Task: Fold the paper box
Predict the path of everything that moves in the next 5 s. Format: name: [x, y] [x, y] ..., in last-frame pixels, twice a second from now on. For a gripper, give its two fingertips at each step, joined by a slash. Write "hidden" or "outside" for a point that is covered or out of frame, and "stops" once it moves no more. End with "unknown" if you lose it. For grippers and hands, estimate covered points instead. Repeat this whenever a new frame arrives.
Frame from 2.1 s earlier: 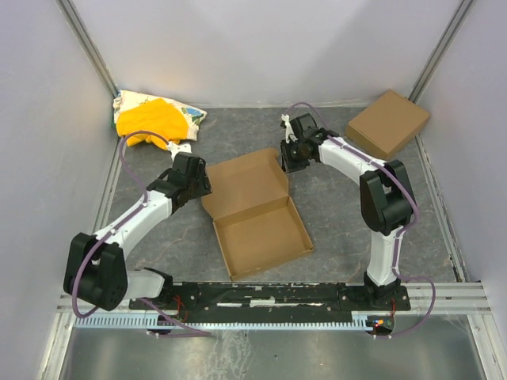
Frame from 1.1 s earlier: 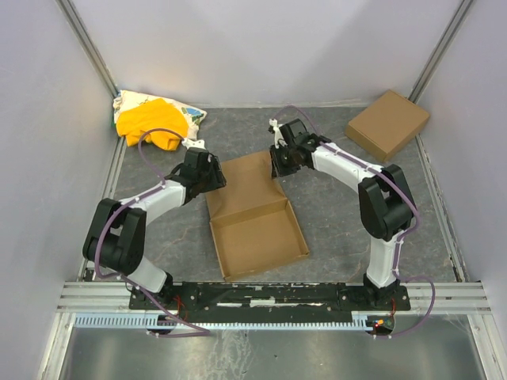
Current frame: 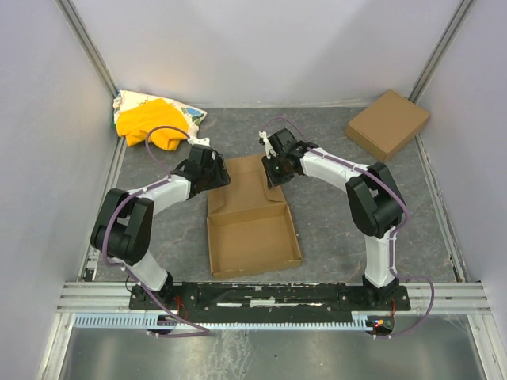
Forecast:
brown cardboard box: [252, 217] [245, 218] [244, 218] [244, 218] [245, 218] [261, 211] [268, 197] [270, 190] [269, 185] [268, 197] [268, 198]
robot's left gripper: [216, 184]/[231, 180] [224, 165]/[242, 163] [196, 154]/[218, 153] [196, 176]/[216, 176] [198, 181]/[217, 181] [201, 160]/[219, 159] [200, 144]/[220, 144] [207, 132]/[227, 133] [215, 127]/[234, 134] [240, 111]/[253, 129] [246, 120]/[252, 138]
robot's right gripper: [268, 187]/[273, 185] [273, 178]/[284, 175] [276, 162]/[290, 158] [274, 173]/[285, 170] [278, 177]/[281, 177] [289, 167]/[289, 167] [310, 157]/[310, 157] [313, 157]/[313, 157] [313, 152]/[313, 152] [308, 163]/[308, 163] [309, 162]/[309, 162]

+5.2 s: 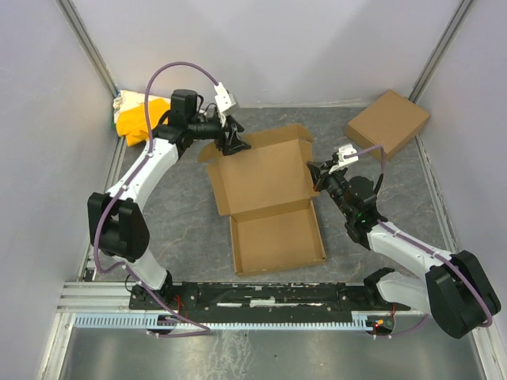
brown cardboard box: [268, 198] [268, 200] [268, 201] [270, 199] [276, 193] [278, 189] [279, 190] [279, 192] [280, 194] [281, 197] [281, 200]
robot's left gripper: [244, 130]/[250, 146] [236, 123]/[246, 140] [240, 128]/[248, 146] [248, 144]/[250, 149] [251, 141]/[252, 142] [274, 136]/[274, 138] [270, 142]/[271, 143] [271, 144]/[271, 146] [273, 146]/[273, 147] [276, 164]/[277, 165] [278, 167]/[278, 168]
robot's right gripper: [308, 162]/[308, 162] [309, 164]/[309, 164] [308, 165]/[308, 165] [308, 165]/[308, 165] [299, 164]/[318, 159] [321, 176]/[338, 177] [343, 202]/[343, 202] [332, 175]/[332, 175] [313, 178]/[313, 178] [323, 186]/[323, 186] [338, 174]/[351, 175]

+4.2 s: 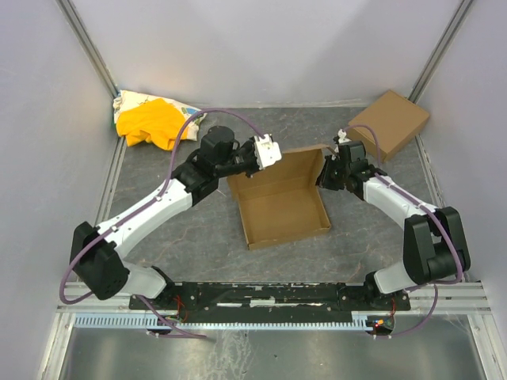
brown cardboard box: [280, 196] [281, 199] [281, 202] [280, 200] [278, 197] [276, 195] [276, 195] [275, 196] [277, 189] [281, 180] [281, 175]
robot's left gripper: [276, 155]/[276, 156] [278, 167]/[278, 168] [278, 167]/[278, 168] [277, 167]/[277, 169] [275, 172]/[275, 173] [275, 170]/[275, 171] [275, 170]/[275, 171] [274, 170]/[274, 172] [251, 134]/[267, 153] [174, 125]/[196, 120] [194, 146]/[206, 140]
robot's right gripper: [316, 182]/[316, 182] [335, 184]/[337, 184] [336, 171]/[351, 170] [334, 170]/[348, 166] [325, 172]/[338, 167] [321, 167]/[331, 163] [322, 161]/[332, 158] [322, 160]/[327, 159] [327, 154]/[327, 154] [331, 150]/[331, 150] [328, 139]/[328, 139]

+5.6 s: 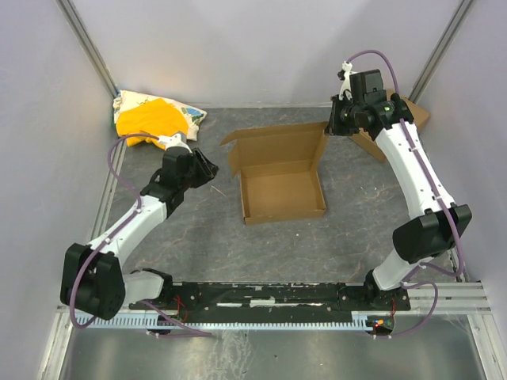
brown cardboard box: [280, 171] [280, 171] [281, 172] [282, 175] [286, 191] [284, 194] [284, 194] [284, 194] [283, 192] [279, 170] [276, 168]
robot's left gripper: [207, 173]/[217, 167] [218, 165]/[227, 160] [233, 166]/[241, 162] [226, 176]/[236, 172] [210, 182]/[221, 178] [211, 182]/[221, 178] [230, 189]/[240, 187] [235, 194]/[245, 192] [242, 188]/[253, 187] [243, 158]/[254, 156] [229, 148]/[246, 147]
robot's right gripper: [326, 130]/[326, 130] [325, 130]/[326, 130] [325, 131]/[325, 131] [328, 163]/[329, 163] [334, 186]/[335, 186] [322, 210]/[338, 212] [316, 187]/[333, 189] [307, 173]/[328, 177] [303, 182]/[319, 186] [300, 161]/[315, 164] [297, 161]/[320, 164]

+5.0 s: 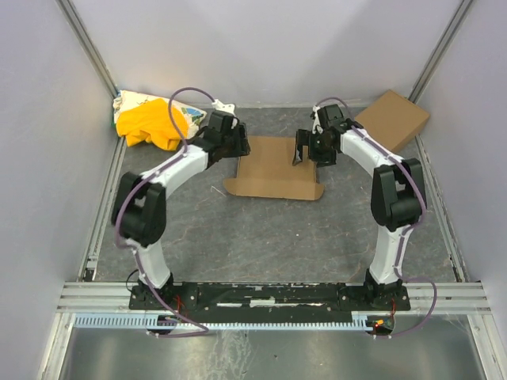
robot's left gripper: [233, 150]/[249, 148] [209, 182]/[231, 178] [221, 171]/[241, 170] [224, 175]/[244, 179] [231, 183]/[250, 187] [234, 186]/[252, 191] [236, 186]/[255, 190] [234, 186]/[253, 191] [233, 186]/[252, 190] [235, 184]/[253, 189] [237, 186]/[255, 190]
robot's right gripper: [295, 162]/[318, 165] [309, 180]/[329, 185] [303, 183]/[326, 186] [302, 187]/[325, 188] [296, 189]/[319, 189] [293, 191]/[315, 190] [294, 194]/[315, 194] [295, 193]/[317, 193] [295, 195]/[318, 194] [293, 196]/[315, 194] [293, 199]/[314, 199]

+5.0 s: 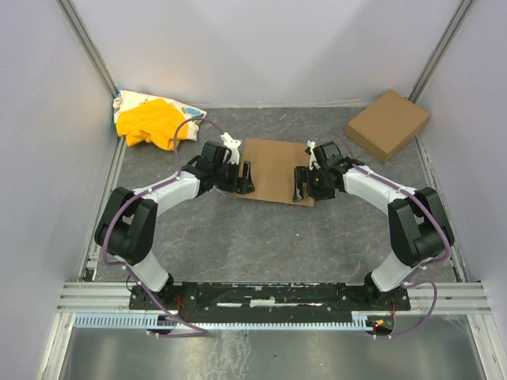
brown cardboard box: [277, 172] [277, 172] [277, 173] [275, 176] [274, 180] stops
robot's left gripper: [237, 186]/[255, 190] [237, 184]/[255, 187] [235, 186]/[253, 189] [234, 189]/[252, 192] [234, 195]/[250, 197] [234, 196]/[250, 198] [233, 192]/[250, 194] [232, 192]/[249, 194] [232, 193]/[249, 195] [224, 188]/[244, 191] [213, 169]/[233, 165]
robot's right gripper: [293, 199]/[314, 199] [296, 199]/[314, 199] [296, 200]/[315, 200] [295, 203]/[313, 203] [294, 209]/[312, 211] [295, 212]/[312, 214] [293, 215]/[310, 217] [291, 216]/[308, 218] [291, 216]/[309, 218] [299, 204]/[323, 206] [299, 183]/[321, 192]

